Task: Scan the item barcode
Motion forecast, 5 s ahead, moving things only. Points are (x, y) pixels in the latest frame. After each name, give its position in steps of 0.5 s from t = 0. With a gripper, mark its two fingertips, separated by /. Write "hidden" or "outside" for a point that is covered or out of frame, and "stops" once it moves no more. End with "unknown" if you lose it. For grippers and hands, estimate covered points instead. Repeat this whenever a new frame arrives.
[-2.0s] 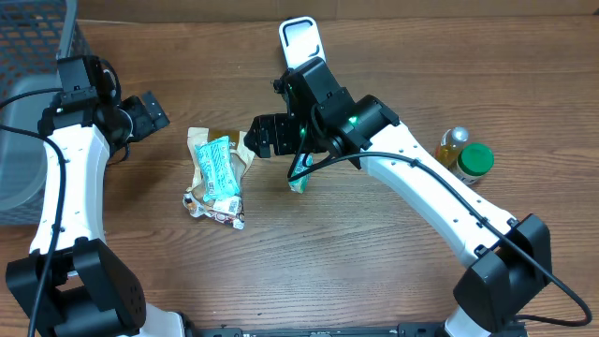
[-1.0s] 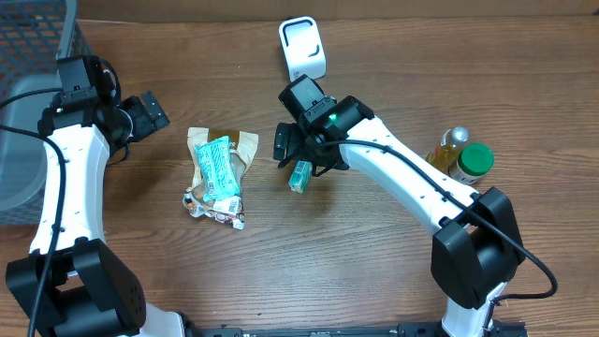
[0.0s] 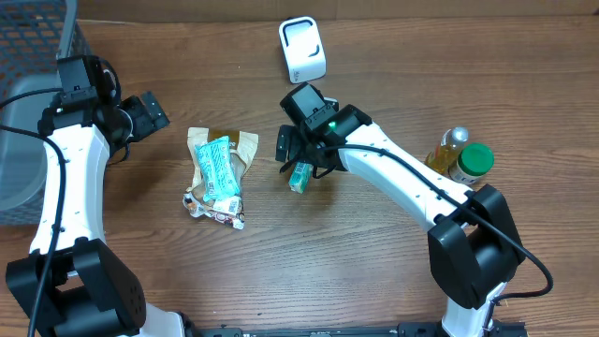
robot's right gripper: (286, 150)/(329, 156) (287, 153)/(329, 159) (287, 153)/(329, 160) (288, 155)/(329, 160) (289, 155)/(328, 160) (290, 155)/(327, 161) (295, 160)/(325, 166) (292, 172)/(317, 178) (294, 174)/(317, 179) (300, 173)/(313, 176) (330, 170)/(334, 170)

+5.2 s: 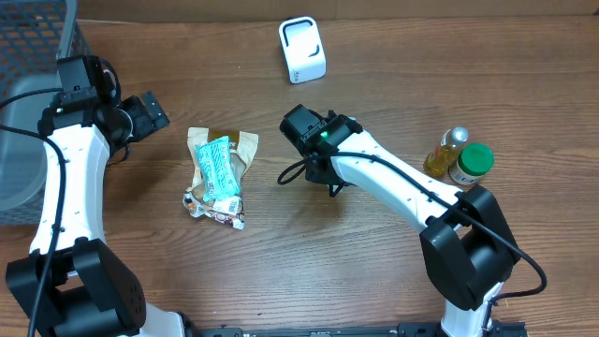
small teal Kleenex tissue pack: hidden hidden hidden hidden (339, 182) (339, 182) (339, 182) (332, 181) (319, 179) stops
robot's right gripper: (336, 173)/(341, 173) (338, 176)/(345, 176) (338, 176)/(345, 177) (338, 176)/(346, 177) (335, 176)/(349, 177) (331, 175)/(354, 177) (361, 159)/(367, 160) (344, 183)/(344, 183) (330, 180)/(350, 184) (336, 175)/(348, 178) (325, 171)/(341, 173)

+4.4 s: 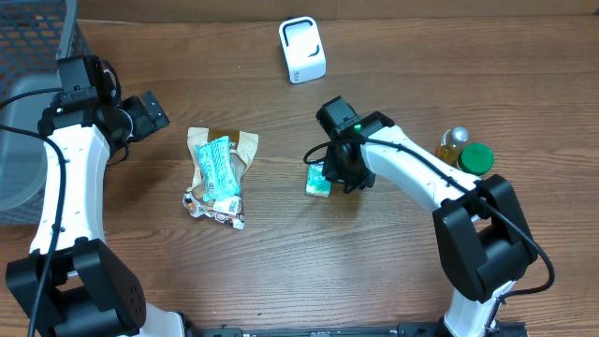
small teal Kleenex tissue pack: (319, 179) (319, 179) (319, 179) (319, 179) (318, 179) (317, 179) (316, 180) (314, 182) (301, 173) (318, 183) (329, 197)
robot's right gripper: (336, 177)/(349, 180) (326, 171)/(341, 174) (325, 173)/(340, 175) (325, 172)/(340, 174) (326, 179)/(334, 181) (324, 177)/(332, 179) (324, 182)/(330, 184) (322, 183)/(322, 183) (306, 172)/(306, 172) (329, 185)/(329, 185) (343, 199)/(343, 199)

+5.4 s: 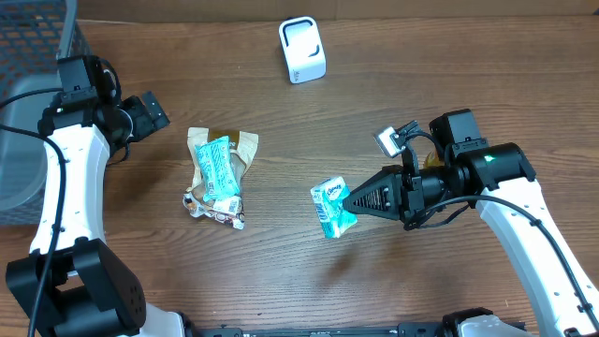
small teal Kleenex tissue pack: (333, 207) (333, 207) (333, 206) (333, 202) (335, 191) (347, 181) (352, 159) (352, 132) (353, 104) stops
robot's right gripper: (346, 204)/(346, 204) (346, 204)/(346, 204) (346, 204)/(346, 204) (345, 202)/(345, 202) (345, 187)/(345, 187) (359, 181)/(359, 181) (377, 148)/(377, 148) (348, 51)/(348, 51) (356, 86)/(374, 83) (350, 96)/(370, 91) (344, 92)/(361, 83)

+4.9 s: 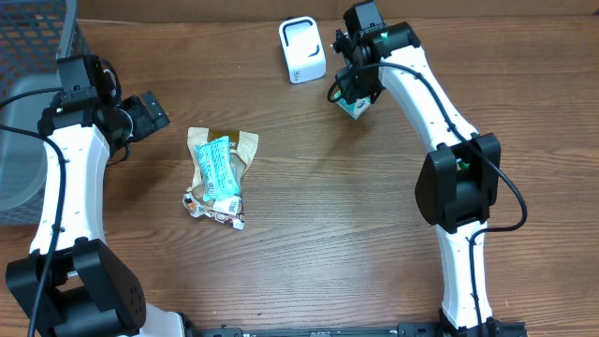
small teal Kleenex tissue pack: (353, 102) (350, 103) (351, 106) (300, 48) (295, 22) (298, 30) (300, 32) (302, 46) (338, 113) (364, 165) (375, 190)
robot's right gripper: (346, 94)/(364, 85) (344, 109)/(356, 102) (348, 108)/(348, 108) (304, 44)/(304, 44) (299, 25)/(299, 25) (300, 34)/(300, 34) (304, 33)/(304, 33) (307, 44)/(307, 44) (340, 116)/(340, 116) (366, 171)/(366, 171) (356, 179)/(385, 181)

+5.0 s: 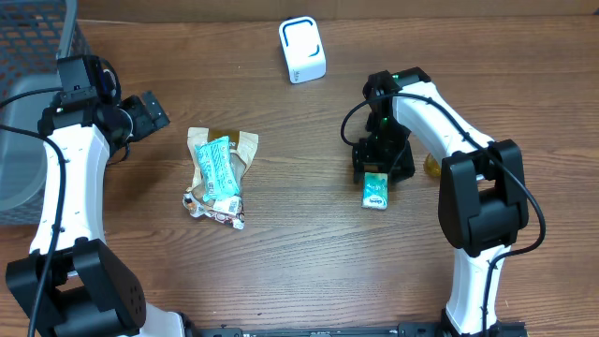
small teal Kleenex tissue pack: (375, 190) (376, 191) (386, 193) (403, 196) (405, 194) (416, 196) (426, 196) stops
robot's right gripper: (358, 181)/(388, 182) (325, 179)/(357, 179) (341, 202)/(372, 200) (371, 211)/(400, 209) (362, 197)/(367, 197) (395, 195)/(400, 195) (398, 194)/(404, 194) (400, 196)/(407, 196) (347, 182)/(374, 187) (325, 176)/(365, 183) (320, 165)/(347, 167)

